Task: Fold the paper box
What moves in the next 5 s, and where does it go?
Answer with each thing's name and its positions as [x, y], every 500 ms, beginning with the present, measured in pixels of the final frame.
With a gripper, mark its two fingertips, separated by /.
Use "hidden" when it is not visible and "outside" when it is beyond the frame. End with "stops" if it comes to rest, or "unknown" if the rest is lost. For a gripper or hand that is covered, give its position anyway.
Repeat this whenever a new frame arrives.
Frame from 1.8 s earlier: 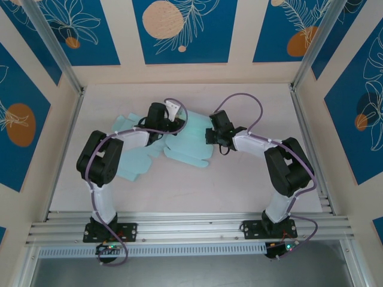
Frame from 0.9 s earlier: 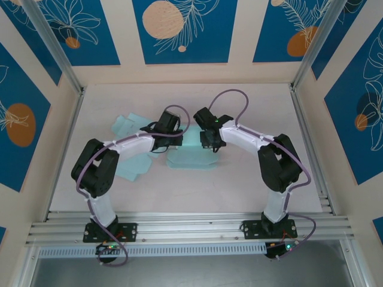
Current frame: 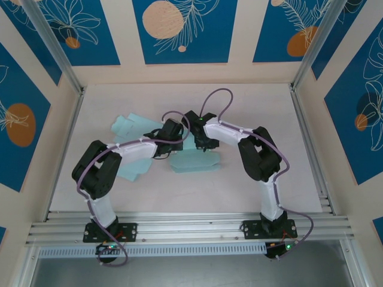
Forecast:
light blue paper box: [193, 152] [191, 149] [189, 147] [189, 146] [189, 145] [190, 144] [194, 148] [197, 152] [197, 153] [197, 153] [202, 155]
robot's left gripper: [174, 141]/[175, 141] [171, 140]/[174, 140] [169, 140]/[172, 140] [165, 145]/[173, 145] [169, 147]/[170, 147] [171, 145]/[172, 145] [171, 142]/[183, 142] [159, 132]/[172, 130] [167, 135]/[176, 135] [164, 146]/[170, 146] [172, 153]/[177, 154]
robot's right gripper: [211, 145]/[213, 145] [207, 148]/[209, 147] [205, 147]/[207, 147] [205, 151]/[207, 151] [204, 152]/[209, 152] [207, 148]/[208, 148] [212, 151]/[213, 150] [210, 151]/[215, 148] [200, 144]/[211, 137] [201, 114]/[216, 108] [234, 161]/[249, 165]

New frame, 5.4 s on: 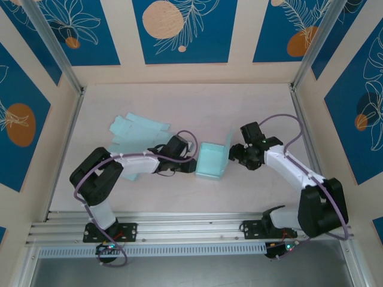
light blue paper box: [214, 159] [215, 145] [214, 145] [213, 144] [212, 143] [211, 143] [207, 143] [204, 144] [200, 144] [197, 142] [194, 141]
robot's left gripper: [190, 166]/[194, 166] [200, 167]/[204, 168] [180, 143]/[188, 144] [187, 136]/[193, 137] [190, 143]/[194, 144] [189, 155]/[194, 155] [182, 141]/[191, 141] [182, 149]/[191, 152] [181, 148]/[186, 150] [182, 147]/[183, 147] [179, 148]/[179, 149]
robot's right gripper: [232, 157]/[244, 163] [220, 130]/[231, 134] [249, 133]/[261, 139] [242, 169]/[252, 177] [221, 164]/[234, 171] [215, 151]/[225, 156] [214, 150]/[225, 154] [211, 152]/[222, 155] [212, 153]/[222, 155] [211, 152]/[222, 155] [208, 151]/[220, 153]

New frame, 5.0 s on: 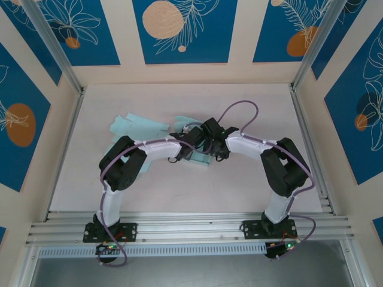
light blue paper box: [194, 141] [191, 141] [191, 140] [189, 140] [189, 143] [190, 151] [191, 154] [191, 153] [193, 150] [196, 146] [200, 141]
robot's left gripper: [179, 148]/[179, 149] [177, 148]/[178, 148] [177, 148]/[177, 148] [173, 147]/[176, 148] [168, 144]/[186, 144] [154, 134]/[171, 137] [172, 142]/[180, 153] [176, 142]/[176, 142] [176, 136]/[177, 137] [183, 132]/[184, 133] [188, 127]/[189, 128]
robot's right gripper: [208, 151]/[220, 153] [206, 151]/[217, 154] [209, 151]/[220, 153] [207, 150]/[213, 152] [206, 148]/[212, 150] [206, 153]/[213, 153] [206, 156]/[213, 155] [209, 157]/[212, 157] [209, 154]/[214, 155] [211, 153]/[228, 154] [212, 150]/[232, 149]

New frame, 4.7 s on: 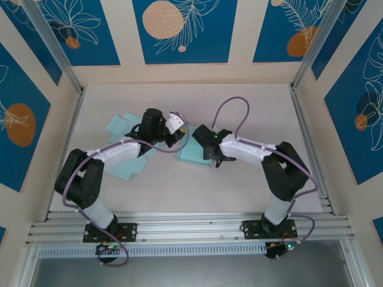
light blue paper box: [197, 145] [202, 138] [208, 123] [199, 134] [197, 141] [197, 141] [197, 141] [196, 139] [194, 136] stops
robot's left gripper: [184, 129]/[185, 131] [188, 127]/[189, 128] [185, 124]/[185, 125] [180, 131]/[180, 131] [178, 136]/[178, 136] [179, 135]/[179, 136] [179, 135]/[179, 135] [180, 134]/[180, 134] [177, 130]/[177, 130] [174, 125]/[174, 125] [175, 127]/[175, 127]
robot's right gripper: [212, 154]/[230, 153] [213, 150]/[233, 150] [203, 159]/[221, 157] [218, 149]/[236, 150] [224, 140]/[236, 146] [215, 142]/[223, 148] [210, 142]/[217, 146] [210, 147]/[217, 148] [213, 145]/[216, 145] [213, 142]/[215, 142] [212, 148]/[214, 148]

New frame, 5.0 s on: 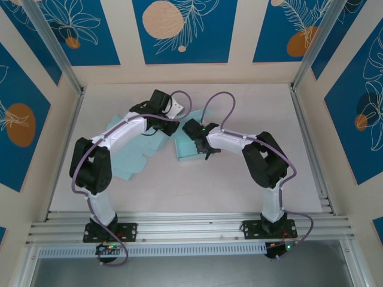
robot's left gripper: [175, 127]/[175, 127] [175, 128]/[175, 128] [174, 132]/[174, 133] [175, 132]/[175, 132] [174, 129]/[180, 135] [162, 119]/[178, 131] [159, 136]/[174, 140] [168, 136]/[174, 138] [173, 135]/[174, 135] [174, 128]/[179, 128] [179, 127]/[183, 127]
robot's right gripper: [212, 148]/[214, 148] [212, 153]/[214, 153] [211, 153]/[219, 153] [201, 151]/[218, 150] [214, 140]/[231, 141] [216, 121]/[230, 120] [206, 122]/[217, 120] [200, 125]/[208, 123] [201, 124]/[203, 124] [205, 126]/[206, 125] [209, 125]/[210, 125]

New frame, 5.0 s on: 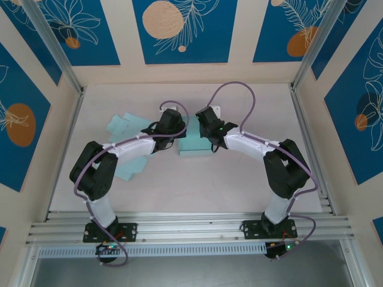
light blue paper box: [195, 136] [195, 137] [194, 140] [191, 150] [191, 152] [190, 154] [188, 157] [185, 161] [183, 164] [183, 164] [187, 165]
robot's left gripper: [180, 127]/[184, 127] [181, 128]/[184, 127] [180, 135]/[184, 134] [172, 148]/[189, 148] [158, 143]/[176, 144] [182, 130]/[190, 132] [189, 142]/[193, 142] [188, 145]/[191, 145] [185, 145]/[191, 145] [164, 141]/[183, 142] [157, 163]/[174, 163]
robot's right gripper: [209, 126]/[210, 126] [211, 130]/[212, 130] [210, 138]/[211, 138] [206, 143]/[207, 143] [206, 145]/[207, 145] [205, 150]/[207, 150] [202, 160]/[213, 158] [198, 164]/[217, 159] [192, 165]/[214, 156] [190, 146]/[212, 143] [200, 164]/[214, 162]

